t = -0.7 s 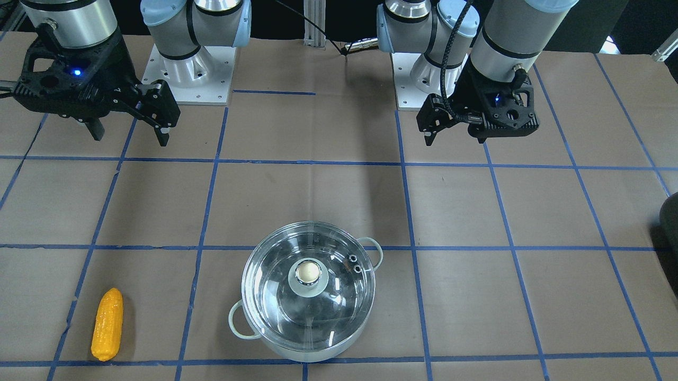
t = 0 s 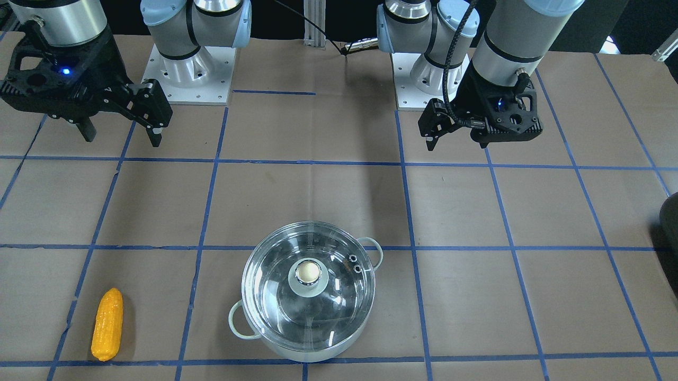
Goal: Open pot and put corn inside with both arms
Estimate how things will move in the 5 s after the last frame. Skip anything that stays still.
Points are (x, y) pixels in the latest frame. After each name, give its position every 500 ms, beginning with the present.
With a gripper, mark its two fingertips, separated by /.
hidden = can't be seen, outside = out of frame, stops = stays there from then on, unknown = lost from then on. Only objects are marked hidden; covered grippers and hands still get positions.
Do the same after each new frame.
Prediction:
yellow corn cob: (107, 324) (107, 324) (105, 324) (102, 323) (99, 323) (83, 285) (115, 270) (173, 268) (263, 280) (298, 288) (301, 291)
glass pot lid: (308, 285) (308, 285) (308, 285) (308, 285) (308, 285) (308, 285) (355, 286) (424, 288) (486, 285) (494, 287) (481, 293)
robot's left gripper: (478, 146)/(430, 148) (457, 189)/(406, 189) (375, 239)/(323, 239) (343, 256)/(293, 257) (330, 262)/(281, 263) (328, 269)/(279, 269) (319, 271)/(292, 270) (409, 270)/(379, 268) (517, 274)/(492, 271) (507, 285)/(486, 282) (491, 286)/(465, 283)
robot's right gripper: (158, 146)/(98, 141) (131, 212)/(73, 208) (109, 293)/(58, 296) (130, 326)/(92, 330) (119, 330)/(99, 332) (97, 293)/(74, 295) (133, 270)/(110, 271) (173, 270)/(150, 269) (284, 285)/(263, 283) (320, 289)/(301, 288) (316, 294)/(299, 293)

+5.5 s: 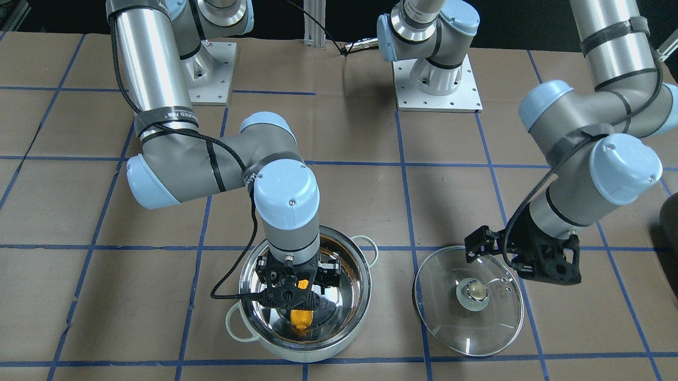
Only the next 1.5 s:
robot's left gripper: (508, 267)/(467, 260) (507, 196)/(457, 188) (502, 167)/(452, 158) (505, 167)/(454, 159)
robot's right gripper: (320, 289)/(287, 287) (271, 234)/(218, 228) (200, 145)/(148, 136) (196, 136)/(144, 127)

